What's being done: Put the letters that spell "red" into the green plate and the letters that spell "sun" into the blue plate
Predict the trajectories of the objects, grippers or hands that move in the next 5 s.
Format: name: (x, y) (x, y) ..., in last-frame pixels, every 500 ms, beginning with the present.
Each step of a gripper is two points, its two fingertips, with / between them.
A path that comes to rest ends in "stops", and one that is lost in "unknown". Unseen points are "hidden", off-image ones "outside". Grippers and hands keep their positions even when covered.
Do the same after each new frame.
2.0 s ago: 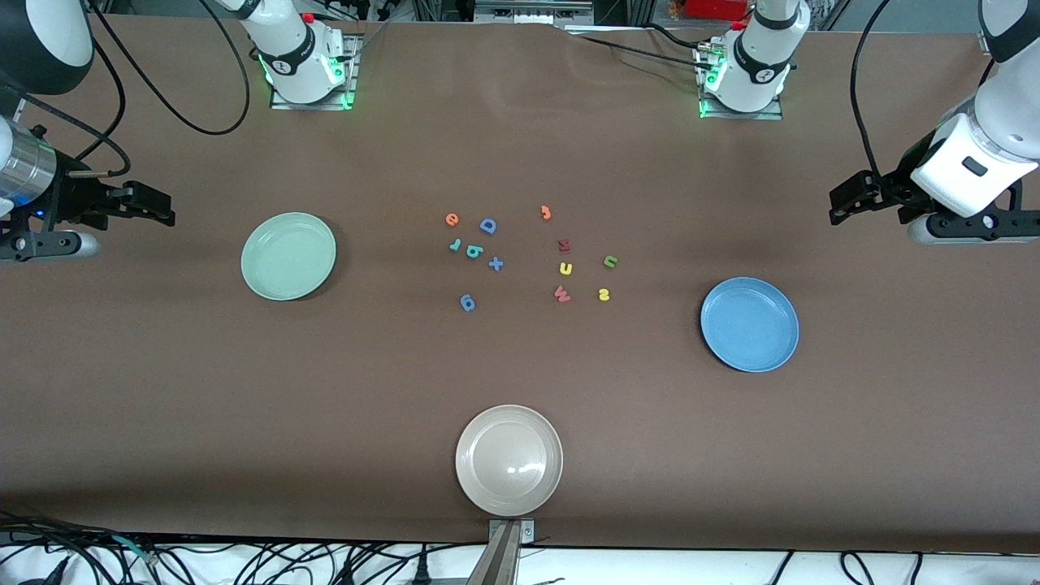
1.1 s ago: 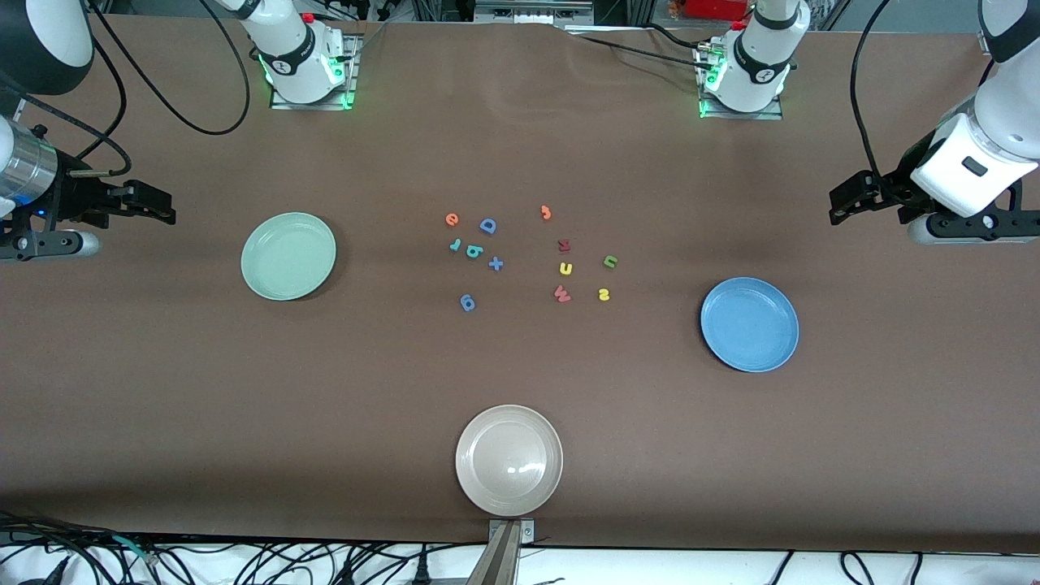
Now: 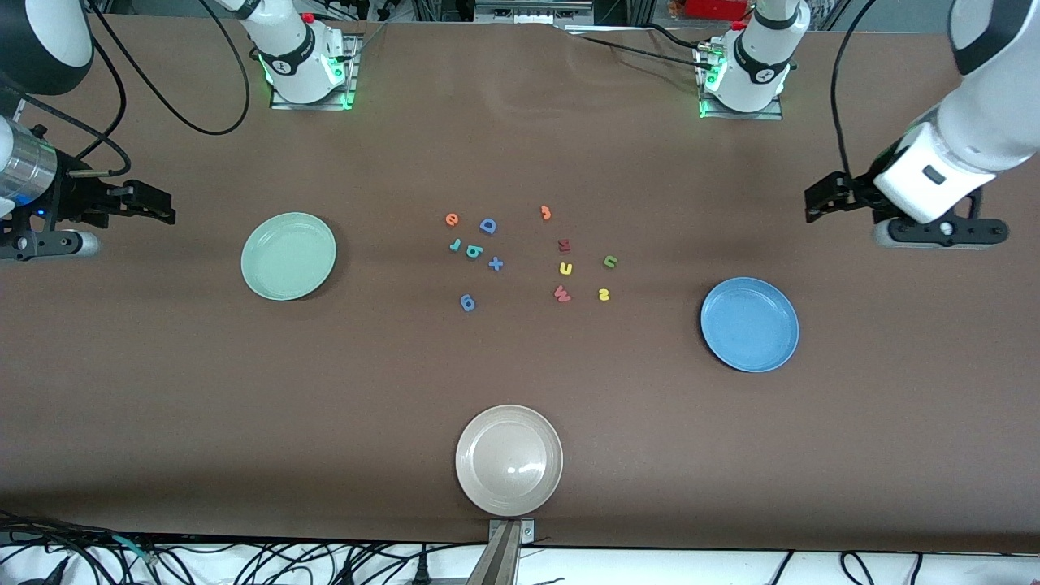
robot's left gripper: (810, 216)/(872, 217) (742, 242)/(799, 249) (667, 279)/(717, 282) (608, 293)/(654, 290) (587, 304)/(628, 298) (587, 293)/(626, 288) (589, 287)/(619, 283) (591, 291)/(620, 288) (591, 293)/(614, 290) (601, 295)/(610, 294) (656, 302)/(666, 302)
robot's right gripper: (110, 222)/(171, 219) (109, 222)/(170, 219) (149, 223)/(208, 222) (260, 226)/(313, 235) (348, 225)/(397, 240) (401, 217)/(445, 232) (414, 215)/(455, 228) (420, 214)/(459, 225) (428, 213)/(465, 224) (435, 215)/(464, 224) (439, 217)/(466, 226)

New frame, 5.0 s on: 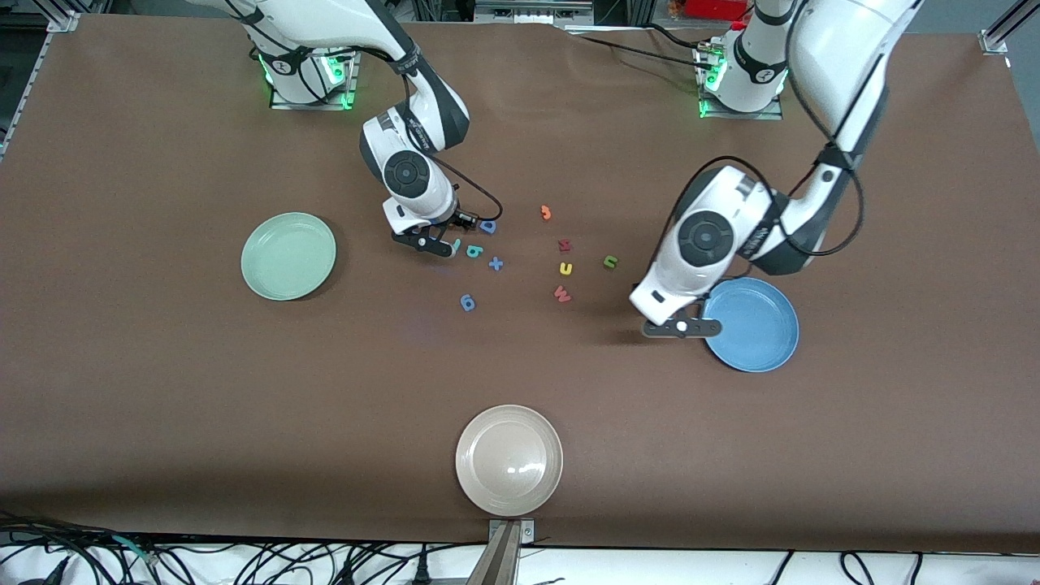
robot's left gripper: (656, 302)/(666, 302) (744, 322)/(754, 323) (757, 330)/(767, 331) (737, 326)/(770, 331) (657, 290)/(703, 291) (571, 266)/(615, 263) (554, 267)/(594, 268) (548, 262)/(585, 264) (553, 266)/(574, 266) (562, 270)/(573, 271) (624, 293)/(636, 293)
robot's right gripper: (439, 217)/(466, 226) (449, 221)/(460, 224) (440, 214)/(451, 218) (361, 210)/(373, 214) (288, 229)/(301, 232) (266, 251)/(278, 252) (259, 249)/(271, 250) (255, 248)/(279, 248) (253, 247)/(294, 250) (316, 238)/(357, 249) (390, 228)/(429, 247)

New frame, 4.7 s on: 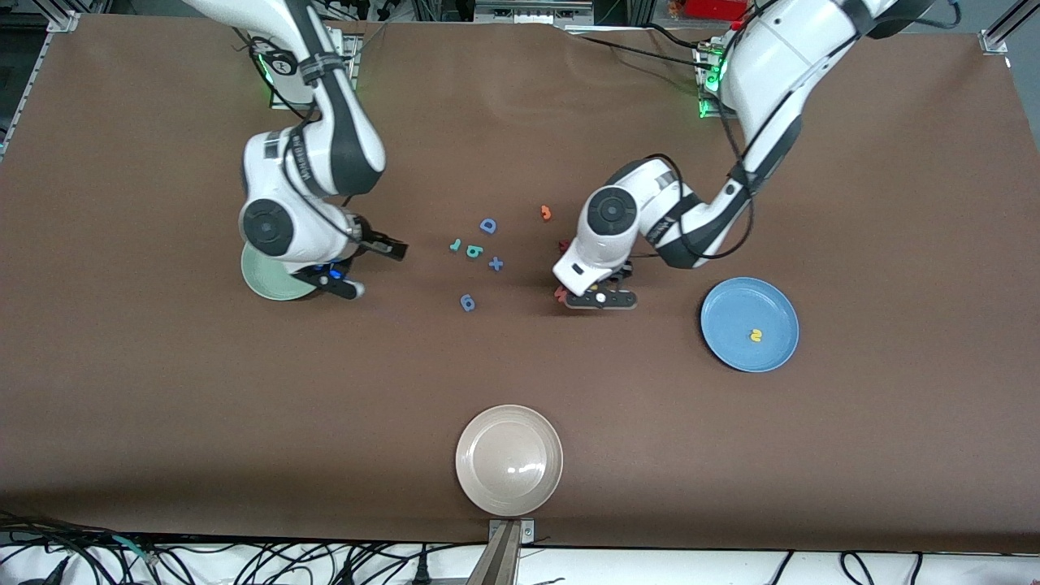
green letter n: hidden hidden (609, 262) (609, 262) (609, 262) hidden hidden hidden hidden hidden (613, 340)
robot's left gripper: (584, 280)/(595, 280) (655, 298)/(668, 298) (742, 315)/(755, 318) (734, 320)/(749, 323) (724, 318)/(766, 326) (666, 296)/(711, 298) (597, 263)/(640, 260) (583, 262)/(623, 259) (589, 259)/(617, 257) (601, 260)/(605, 260) (609, 270)/(613, 270)
robot's right gripper: (355, 231)/(395, 247) (409, 232)/(447, 252) (437, 232)/(473, 250) (429, 231)/(463, 247) (434, 235)/(461, 248) (438, 237)/(460, 247) (444, 240)/(465, 249) (451, 242)/(458, 245) (439, 242)/(443, 244) (363, 233)/(368, 235) (298, 232)/(303, 233)

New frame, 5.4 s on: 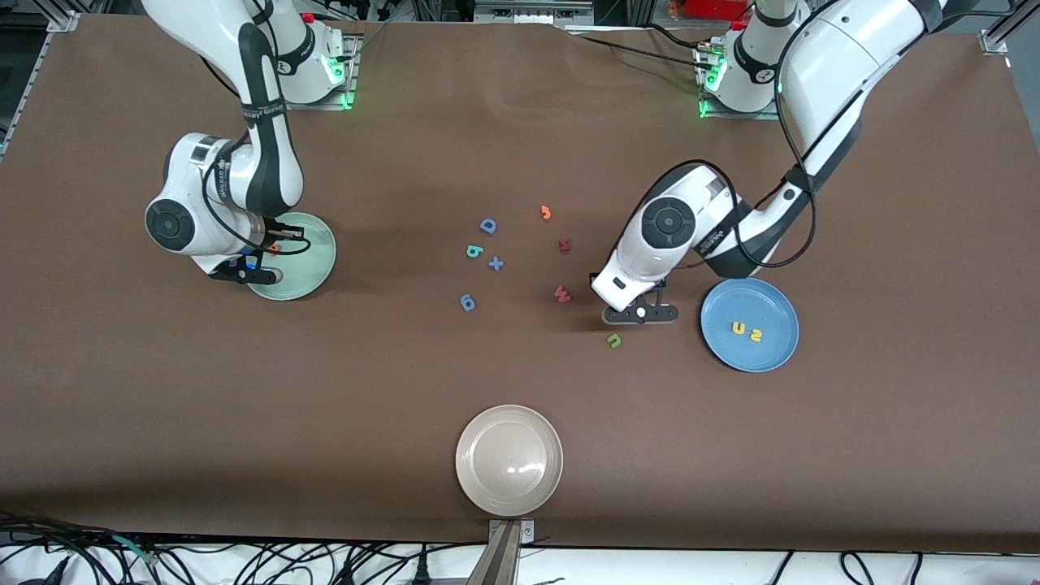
robot's left gripper: (608, 294)/(628, 293) (603, 317)/(636, 322) (593, 323)/(622, 330) (599, 334)/(628, 342) (601, 335)/(625, 342) (605, 338)/(618, 342) (633, 343)/(647, 347) (729, 341)/(743, 345) (743, 312)/(757, 316) (739, 301)/(768, 309) (740, 301)/(787, 312)
robot's right gripper: (287, 232)/(292, 233) (289, 236)/(294, 236) (292, 236)/(298, 236) (285, 230)/(319, 233) (300, 230)/(341, 239) (361, 221)/(403, 237) (418, 219)/(455, 242) (443, 232)/(477, 255) (454, 236)/(486, 259) (457, 238)/(484, 258) (465, 239)/(490, 257)

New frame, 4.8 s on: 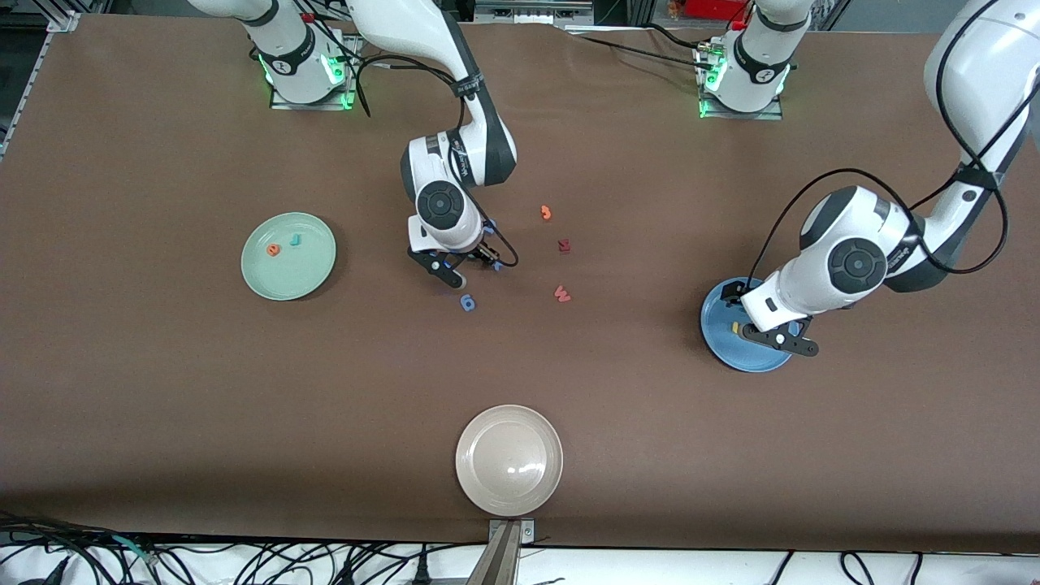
teal letter d: hidden (470, 263) (460, 277) hidden hidden (453, 286) (453, 286) (453, 286) (453, 286) hidden hidden
robot's left gripper: (730, 302)/(774, 314) (773, 286)/(828, 297) (796, 265)/(858, 274) (841, 262)/(906, 267) (835, 227)/(901, 232) (817, 210)/(882, 217) (811, 214)/(875, 221) (805, 222)/(868, 230) (811, 227)/(875, 234) (818, 231)/(883, 238) (822, 233)/(887, 240)
robot's right gripper: (461, 239)/(486, 257) (470, 243)/(487, 256) (477, 248)/(480, 251) (477, 250)/(478, 251) (457, 254)/(457, 254) (429, 255)/(430, 256) (414, 245)/(415, 245) (388, 245)/(425, 243) (409, 255)/(457, 246) (421, 270)/(464, 264) (428, 277)/(467, 274)

